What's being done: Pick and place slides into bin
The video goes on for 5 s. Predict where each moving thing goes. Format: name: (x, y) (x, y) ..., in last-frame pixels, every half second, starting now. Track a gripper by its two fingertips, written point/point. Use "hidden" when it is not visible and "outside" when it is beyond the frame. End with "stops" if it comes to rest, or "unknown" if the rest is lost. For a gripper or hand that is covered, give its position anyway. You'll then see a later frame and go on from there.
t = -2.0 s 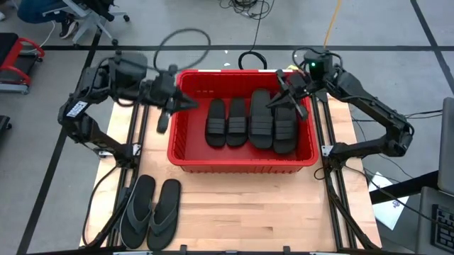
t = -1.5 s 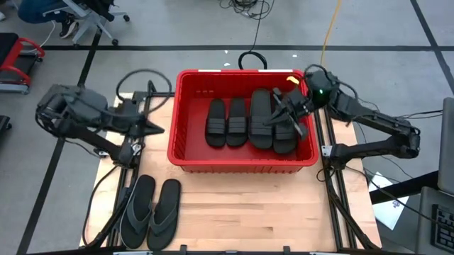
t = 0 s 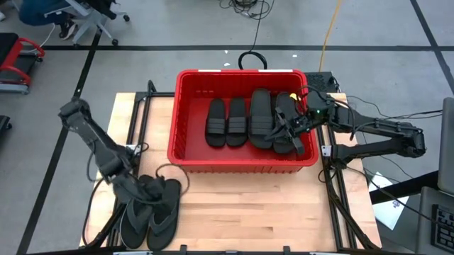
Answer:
black flip-flop with grey straps: (165, 215) (165, 215) (165, 215) (166, 215) (172, 216) (171, 201) (184, 120) (220, 105) (231, 111) (236, 118) (236, 121)
robot's left gripper: (170, 214)/(170, 214) (164, 221)/(165, 227) (164, 218)/(167, 229) (166, 222)/(167, 227) (171, 237)/(171, 237) (163, 219)/(163, 219) (182, 127)/(182, 127) (216, 111)/(216, 111) (238, 117)/(238, 117) (238, 123)/(238, 123) (238, 126)/(238, 126)
robot's right gripper: (265, 139)/(265, 139) (265, 140)/(265, 140) (265, 140)/(265, 140) (265, 140)/(265, 140) (265, 140)/(265, 140) (265, 140)/(265, 140) (262, 129)/(262, 129) (261, 118)/(261, 117) stops

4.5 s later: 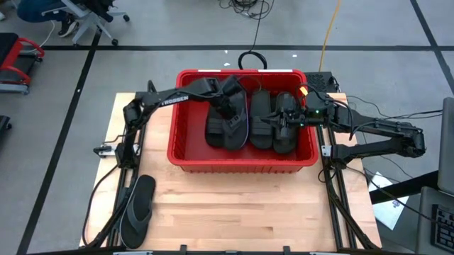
black flip-flop with grey straps: (236, 118) (236, 121) (236, 121) (236, 122) (237, 120) (235, 127) stops
robot's left gripper: (238, 123)/(238, 123) (238, 126)/(238, 126) (240, 126)/(240, 127) (240, 124)/(243, 131) (244, 115)/(247, 124) (236, 121)/(238, 126) (237, 116)/(238, 119) (212, 126)/(212, 126) (198, 139)/(198, 139) (195, 135)/(195, 135) (190, 147)/(190, 147)
robot's right gripper: (261, 118)/(261, 118) (261, 118)/(261, 118) (261, 118)/(261, 118) (261, 118)/(261, 118) (261, 118)/(261, 118) (261, 119)/(261, 118) (261, 119)/(261, 119) (262, 122)/(262, 122) (256, 133)/(256, 133) (249, 124)/(249, 124) (247, 132)/(247, 131)

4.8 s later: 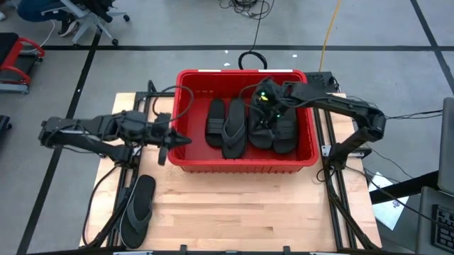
robot's left gripper: (191, 141)/(191, 141) (190, 148)/(190, 148) (190, 150)/(190, 150) (189, 150)/(189, 150) (189, 150)/(189, 150) (189, 149)/(189, 149) (190, 148)/(190, 148) (190, 148)/(190, 148) (190, 149)/(190, 149) (189, 149)/(189, 150) (189, 153)/(189, 153)
robot's right gripper: (252, 131)/(252, 131) (237, 133)/(235, 126) (238, 135)/(235, 127) (239, 122)/(239, 122) (245, 128)/(245, 128) (247, 123)/(247, 123) (249, 127)/(249, 126) (250, 129)/(247, 124) (249, 129)/(246, 122) (248, 129)/(244, 119) (239, 118)/(238, 109)

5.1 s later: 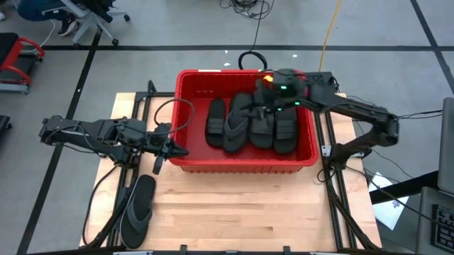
robot's left gripper: (188, 153)/(188, 153) (185, 140)/(185, 140) (167, 122)/(167, 122) (155, 113)/(155, 113) (164, 122)/(164, 122) (163, 122)/(163, 122) (164, 123)/(164, 124) (164, 124)/(164, 124) (162, 122)/(162, 123) (157, 127)/(157, 127) (157, 126)/(157, 127)
robot's right gripper: (239, 115)/(239, 109) (259, 136)/(259, 136) (276, 139)/(276, 138) (281, 137)/(281, 137) stops

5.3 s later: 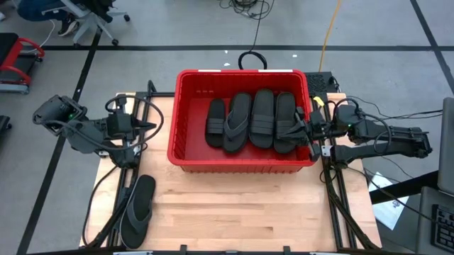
black flip-flop with grey straps: (138, 212) (138, 212) (138, 212) (138, 212) (138, 212) (138, 212) (138, 212) (142, 212) (146, 213) (150, 213) (157, 218)
robot's left gripper: (156, 126)/(157, 126) (157, 128)/(157, 128) (157, 132)/(157, 132) (157, 131)/(157, 131) (161, 168)/(161, 168) (153, 195)/(152, 195) (147, 218)/(146, 225) (148, 211)/(151, 220) (146, 218)/(151, 225) (150, 216)/(154, 224) (157, 228)/(157, 229)
robot's right gripper: (280, 136)/(280, 136) (280, 136)/(280, 136) (278, 138)/(278, 138) (276, 128)/(276, 128) (277, 118)/(277, 118) (278, 116)/(278, 116) (276, 120)/(276, 120) stops

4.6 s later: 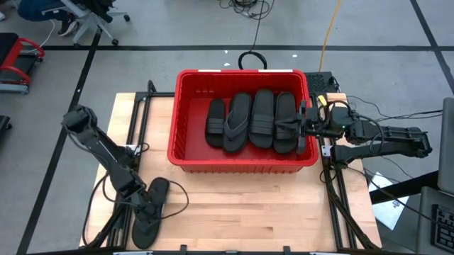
black flip-flop with grey straps: (150, 213) (159, 219) (167, 192) (186, 124) (204, 119) (211, 124) stops
robot's left gripper: (152, 218)/(155, 226) (157, 231)/(157, 231) (163, 218)/(163, 218) (191, 136)/(191, 136) (215, 126)/(215, 127) (219, 128)/(219, 128) (218, 129)/(218, 129) (218, 129)/(220, 133) (216, 125)/(221, 132) (220, 109)/(222, 121) (210, 123)/(210, 124)
robot's right gripper: (276, 122)/(276, 122) (276, 123)/(276, 123) (276, 123)/(276, 123) (276, 123)/(276, 123) (278, 118)/(278, 118) (279, 129)/(279, 129) (278, 129)/(278, 129) (278, 129)/(278, 129) (277, 131)/(277, 131) (277, 132)/(277, 132) (292, 153)/(292, 153)

